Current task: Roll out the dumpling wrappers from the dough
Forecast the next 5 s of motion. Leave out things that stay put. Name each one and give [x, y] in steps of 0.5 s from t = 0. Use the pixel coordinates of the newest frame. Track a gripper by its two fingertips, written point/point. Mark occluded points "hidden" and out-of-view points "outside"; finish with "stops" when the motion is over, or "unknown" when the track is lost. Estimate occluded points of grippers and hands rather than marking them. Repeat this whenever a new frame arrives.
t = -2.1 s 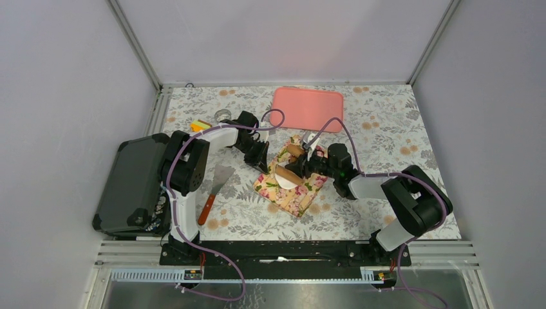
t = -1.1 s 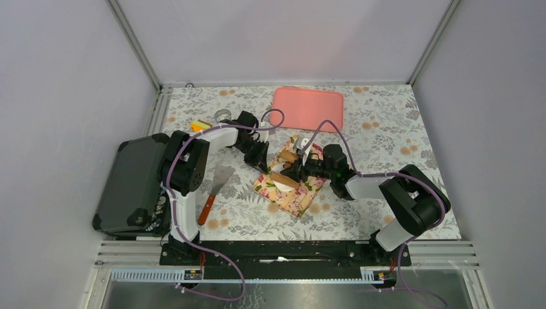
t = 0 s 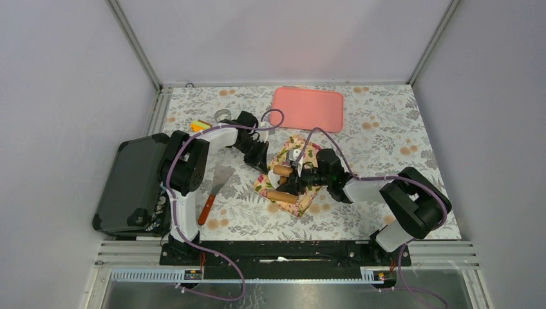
wooden double-ended roller: [282, 185] [291, 179] [301, 173] [304, 170] [298, 171] [296, 174] [315, 166] [311, 170] [295, 180] [297, 169] [305, 169]
white dough: [280, 178] [283, 174] [286, 170] [288, 167] [288, 168] [288, 169] [290, 168] [290, 167] [289, 167] [291, 159] [295, 153]
robot's right gripper: [277, 190]/[278, 184] [283, 186]/[284, 181] [290, 177]/[293, 172] [313, 163]/[317, 159] [307, 156]/[310, 151] [289, 182]/[290, 176] [306, 170]/[307, 164] [312, 169]/[312, 163] [291, 188]/[290, 181] [293, 173]/[293, 166] [304, 174]/[303, 168]

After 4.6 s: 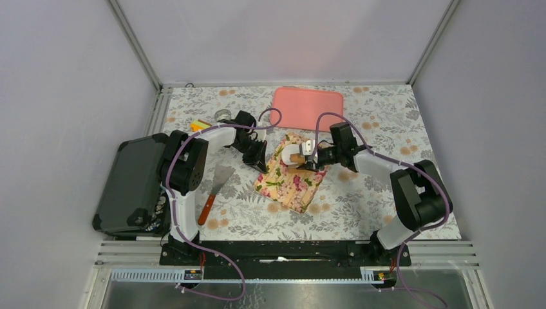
wooden double-ended roller: [300, 163] [307, 171] [300, 135] [299, 138] [299, 141] [297, 144] [294, 148] [291, 151] [290, 153] [288, 157] [288, 162]
robot's right gripper: [297, 168]/[296, 161] [303, 176]/[301, 170] [293, 136]/[295, 132] [295, 137]/[299, 133] [294, 144]/[297, 140] [292, 148]/[295, 144] [288, 152]/[291, 147] [286, 155]/[289, 150] [284, 158]/[287, 153] [283, 161]/[285, 156] [281, 167]/[283, 162]

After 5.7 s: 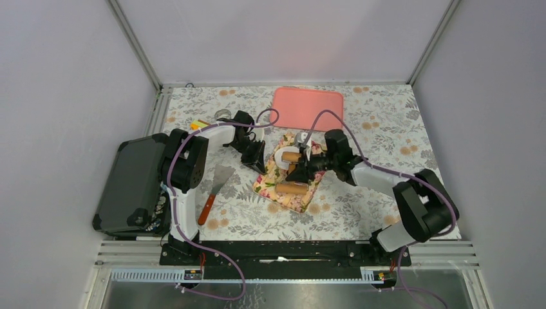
wooden double-ended roller: [292, 174] [295, 148] [291, 152] [293, 167] [292, 171] [293, 175] [293, 168] [293, 161] [293, 155] [291, 157] [289, 159]
white dough: [287, 158] [287, 159] [288, 160] [287, 158] [286, 159] [286, 161] [287, 165] [288, 168] [289, 172] stops
floral board: [292, 172] [292, 172] [292, 174] [292, 174] [292, 174] [292, 174] [292, 178] [292, 181] stops
robot's right gripper: [286, 178]/[286, 173] [290, 144]/[292, 139] [286, 154]/[287, 148] [288, 171]/[288, 164] [288, 174]/[287, 168] [288, 179]/[287, 173] [291, 147]/[291, 142] [287, 153]/[288, 150] [287, 156]/[288, 153] [285, 160]/[286, 157] [283, 164]/[284, 160]

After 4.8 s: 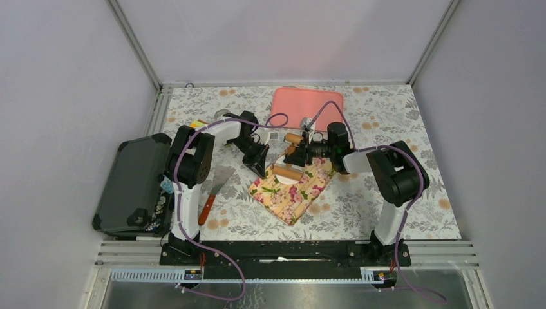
wooden double-ended roller: [290, 158] [289, 160] [287, 162] [286, 164] [289, 164] [292, 165] [294, 165] [292, 168] [290, 172] [288, 177] [287, 183]
robot's right gripper: [284, 162]/[285, 158] [282, 166]/[284, 162] [281, 168]/[282, 164] [280, 169]/[281, 165] [281, 173]/[281, 168] [287, 162]/[289, 159] [288, 167]/[290, 164] [287, 170]/[289, 167] [284, 174]/[285, 170] [281, 182]/[281, 176] [280, 189]/[280, 182]

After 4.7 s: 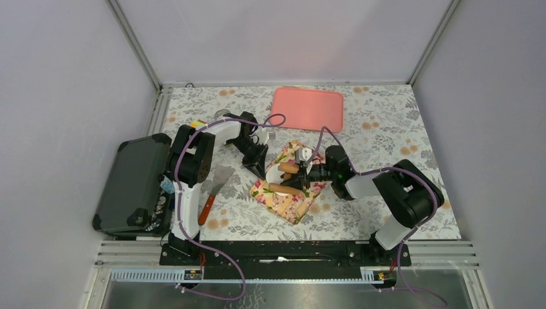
wooden double-ended roller: [287, 179] [287, 184] [289, 184] [291, 180] [290, 175] [288, 171] [287, 173] [286, 176] [286, 174] [287, 172] [288, 167]
robot's right gripper: [280, 184]/[280, 178] [280, 191]/[280, 184] [284, 199]/[282, 193] [286, 204]/[284, 197] [286, 158]/[288, 154] [282, 172]/[284, 169] [281, 176]/[283, 172] [279, 179]/[281, 175] [276, 188]/[277, 183] [284, 161]/[285, 156] [286, 158]/[288, 154]

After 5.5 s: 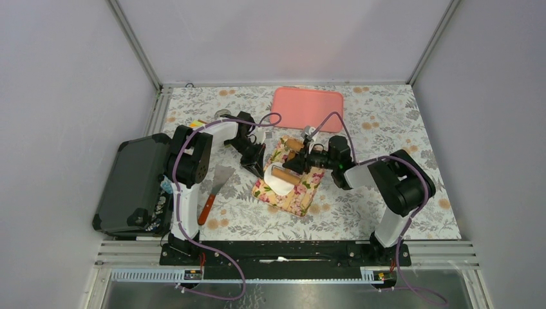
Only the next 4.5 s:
wooden double-ended roller: [290, 162] [286, 169] [283, 175] [282, 180] [283, 180] [283, 174] [280, 165] [278, 174] [281, 180] [284, 185]
robot's right gripper: [283, 165]/[285, 160] [279, 173]/[280, 168] [277, 181]/[278, 176] [276, 188]/[275, 182] [279, 197]/[277, 190] [278, 163]/[278, 158] [273, 173]/[274, 167] [274, 180]/[274, 174] [277, 190]/[276, 184] [279, 195]/[277, 189]

